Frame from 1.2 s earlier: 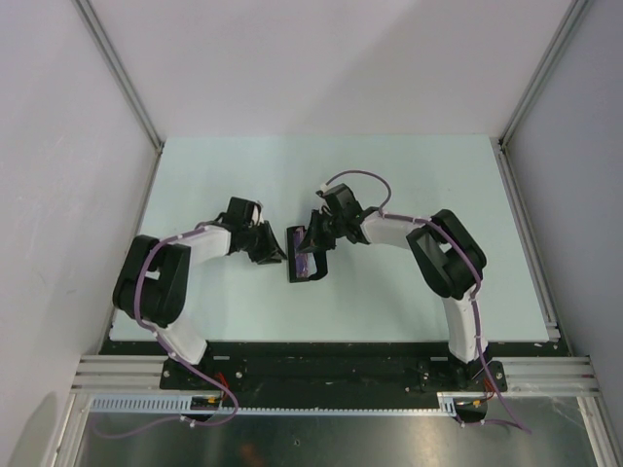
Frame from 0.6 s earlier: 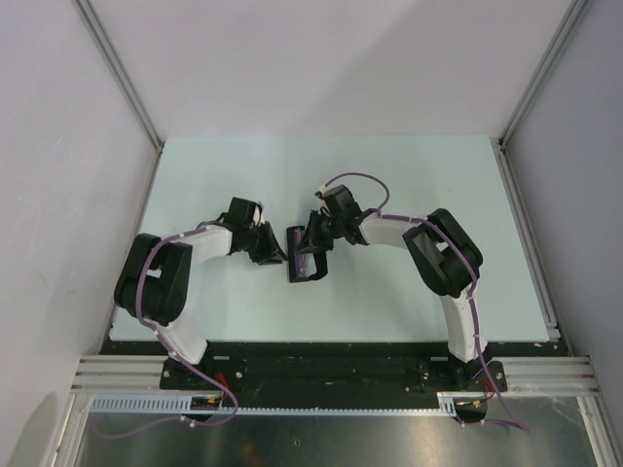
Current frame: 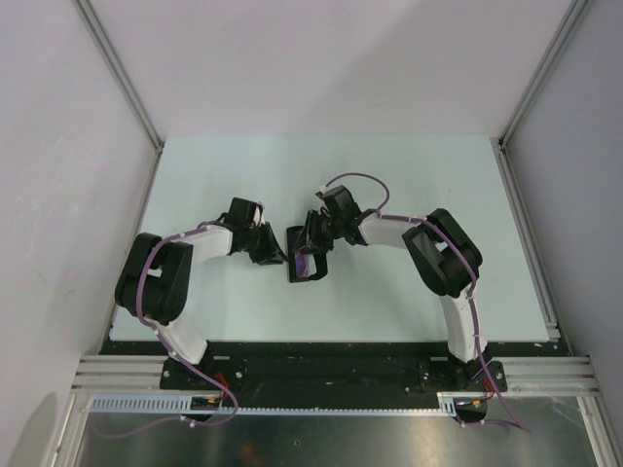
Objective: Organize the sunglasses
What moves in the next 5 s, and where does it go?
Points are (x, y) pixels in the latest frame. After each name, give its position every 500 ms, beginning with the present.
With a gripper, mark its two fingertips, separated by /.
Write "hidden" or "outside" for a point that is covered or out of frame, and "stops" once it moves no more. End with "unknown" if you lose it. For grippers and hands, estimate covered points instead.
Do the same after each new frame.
robot's right gripper: (294, 250)/(299, 252) (299, 249)/(303, 250) (301, 250)/(301, 250) (301, 251)/(301, 251) (299, 250)/(299, 250) (300, 251)/(300, 251) (299, 251)/(300, 251) (297, 251)/(306, 254) (295, 236)/(306, 239) (319, 220)/(331, 223) (325, 237)/(337, 240)

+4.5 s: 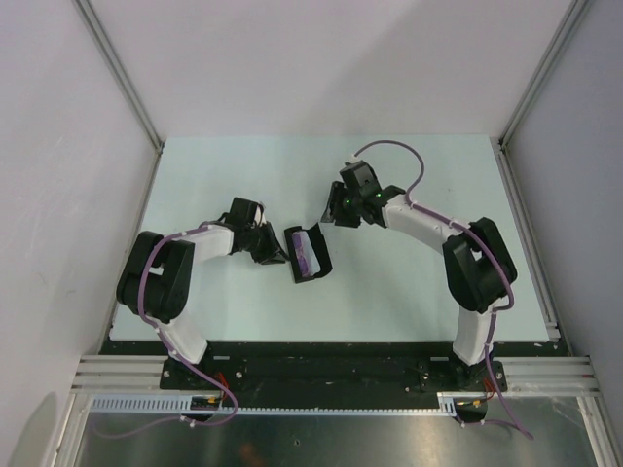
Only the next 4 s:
robot's left gripper: (285, 260)/(288, 259) (286, 260)/(289, 258) (286, 260)/(290, 258) (287, 260)/(290, 258) (287, 260)/(290, 259) (283, 256)/(288, 254) (248, 228)/(274, 219) (211, 198)/(245, 194) (201, 187)/(238, 184)
robot's right gripper: (322, 220)/(334, 223) (324, 238)/(336, 241) (311, 244)/(322, 247) (304, 248)/(316, 250) (301, 252)/(312, 253) (297, 250)/(310, 247) (296, 235)/(318, 230) (360, 169)/(396, 173) (427, 158)/(465, 170)

